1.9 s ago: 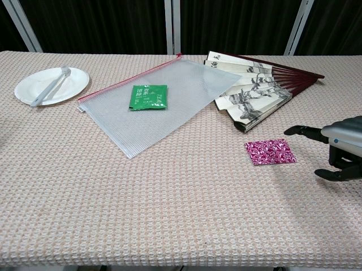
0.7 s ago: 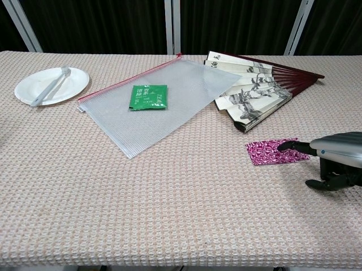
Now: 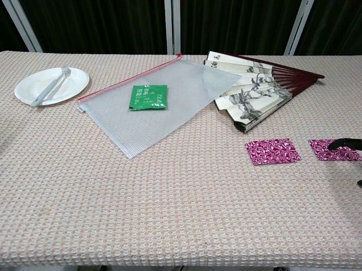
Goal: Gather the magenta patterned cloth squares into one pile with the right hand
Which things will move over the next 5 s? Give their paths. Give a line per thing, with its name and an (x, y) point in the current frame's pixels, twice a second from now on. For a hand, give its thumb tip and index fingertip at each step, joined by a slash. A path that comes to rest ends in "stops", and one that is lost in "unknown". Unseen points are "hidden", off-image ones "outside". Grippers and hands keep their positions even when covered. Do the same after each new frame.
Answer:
magenta patterned square: (275, 151) (275, 151) (276, 155) (294, 172) (304, 181) (306, 183) stops
right robot hand: (357, 183)/(328, 148) (309, 173)/(281, 137) (298, 183)/(270, 149) (321, 203)/(287, 165) (325, 194)/(294, 160) (308, 142)/(291, 111) (295, 155)/(279, 123) (285, 164)/(270, 132) (281, 165)/(267, 136) (279, 166)/(266, 139) (278, 166)/(266, 140)

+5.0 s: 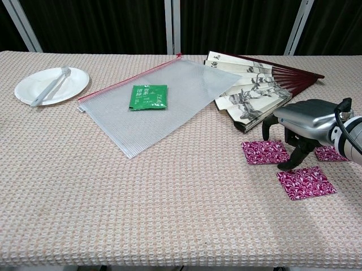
magenta patterned square: (266, 152) (267, 149) (308, 130) (325, 141) (333, 147) (332, 149) stops
right robot hand: (278, 166)/(266, 140) (279, 161)/(273, 139) (322, 142)/(315, 121) (341, 152)/(329, 130) (349, 159)/(332, 135) (342, 158)/(320, 131) (326, 180)/(300, 152) (316, 194)/(288, 168) (321, 200)/(291, 171) (320, 200)/(292, 171) (322, 194)/(300, 166)

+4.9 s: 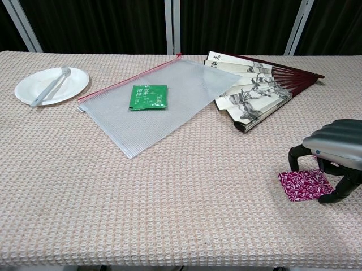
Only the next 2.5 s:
magenta patterned square: (306, 185) (325, 158) (339, 138) (333, 145) (331, 150) (331, 150)
right robot hand: (318, 200)/(295, 171) (337, 171)/(319, 146) (350, 150)/(335, 127) (344, 157)/(327, 133) (347, 153)/(324, 125) outside

